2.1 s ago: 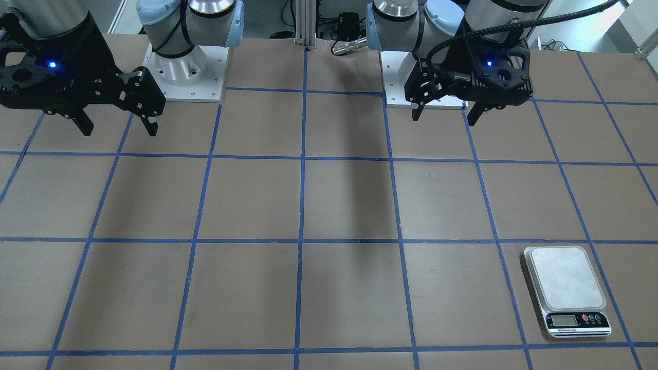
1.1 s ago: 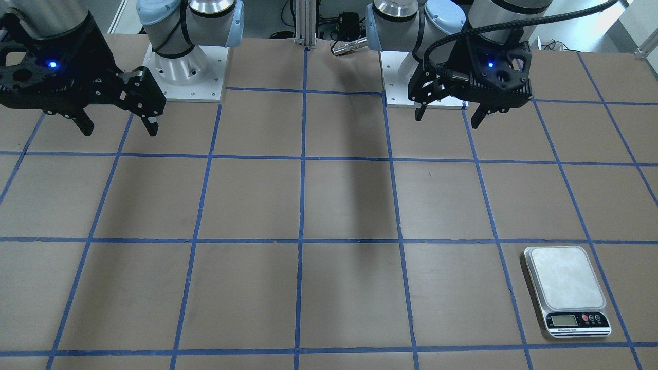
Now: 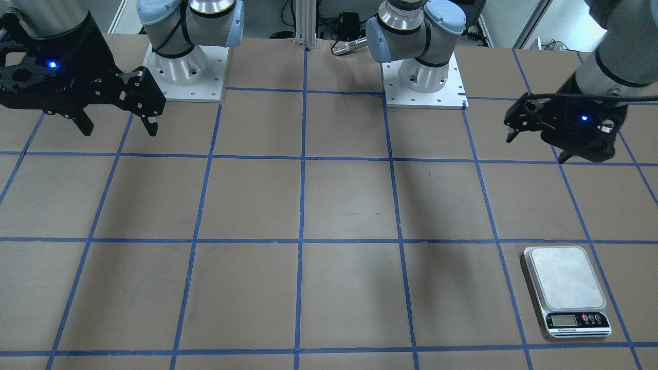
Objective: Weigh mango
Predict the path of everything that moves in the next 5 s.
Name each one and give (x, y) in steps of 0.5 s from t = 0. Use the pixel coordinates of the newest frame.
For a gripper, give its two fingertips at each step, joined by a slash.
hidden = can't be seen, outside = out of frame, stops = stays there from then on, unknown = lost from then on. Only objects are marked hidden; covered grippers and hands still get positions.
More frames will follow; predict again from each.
robot's left gripper: (585, 173)/(541, 151) (642, 214)/(602, 185) outside outside outside outside outside outside outside outside outside

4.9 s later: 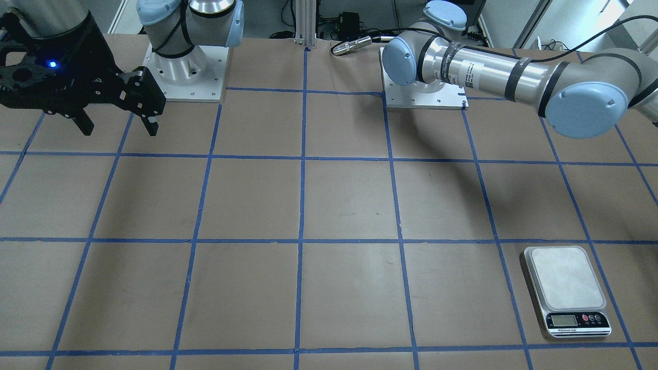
robot's left gripper: outside outside outside/(650, 280) (610, 294)/(596, 267) (581, 291)/(568, 266) (575, 292)/(562, 268) (572, 293)/(560, 269) (575, 299)/(558, 264) (592, 293)/(571, 256) (604, 252)/(580, 213) (614, 180)/(586, 141)

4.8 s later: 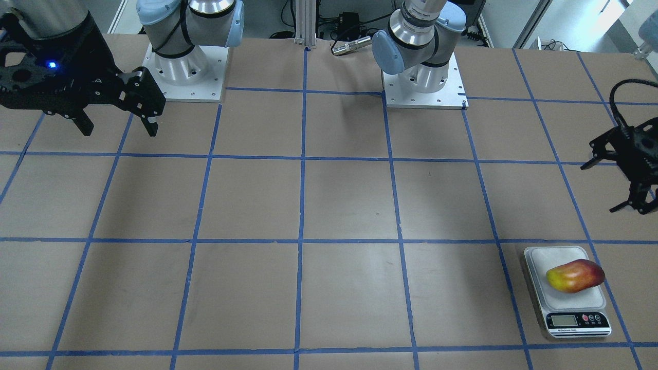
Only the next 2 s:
robot's left gripper: (610, 211)/(583, 172) (610, 153)/(577, 117) (560, 139)/(518, 108) (488, 127)/(441, 106) (462, 119)/(413, 112)

